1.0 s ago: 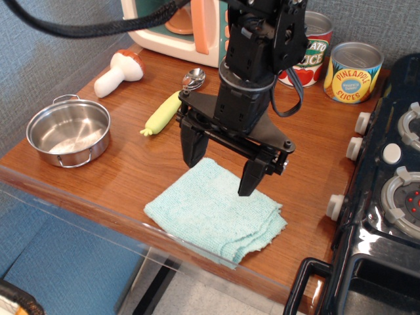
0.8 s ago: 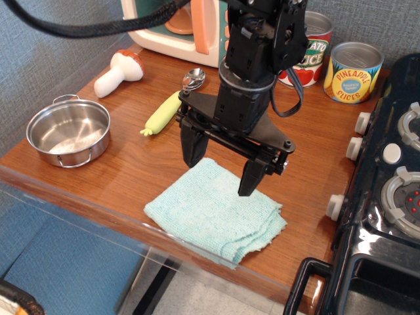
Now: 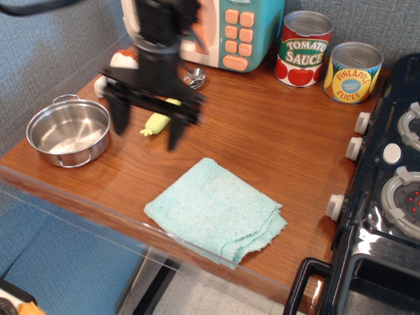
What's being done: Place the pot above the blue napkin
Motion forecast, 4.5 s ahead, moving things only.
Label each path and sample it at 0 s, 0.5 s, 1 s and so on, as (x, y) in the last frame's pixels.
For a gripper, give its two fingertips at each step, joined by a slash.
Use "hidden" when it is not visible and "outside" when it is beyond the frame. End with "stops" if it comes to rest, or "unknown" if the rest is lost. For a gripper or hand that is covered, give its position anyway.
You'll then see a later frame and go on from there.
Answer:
small steel pot: (69, 132) (69, 132) (66, 131) (67, 131) (72, 127) (164, 86) (258, 108) (272, 124) (277, 129) (277, 129)
black robot gripper: (119, 134)/(171, 150) (67, 127)/(115, 138) (70, 141)/(114, 150) (86, 144)/(114, 151) (104, 139)/(112, 143) (198, 103)/(206, 107) (287, 127)/(295, 131) (298, 147)/(307, 152) (299, 119)/(333, 135) (283, 109)/(338, 130)

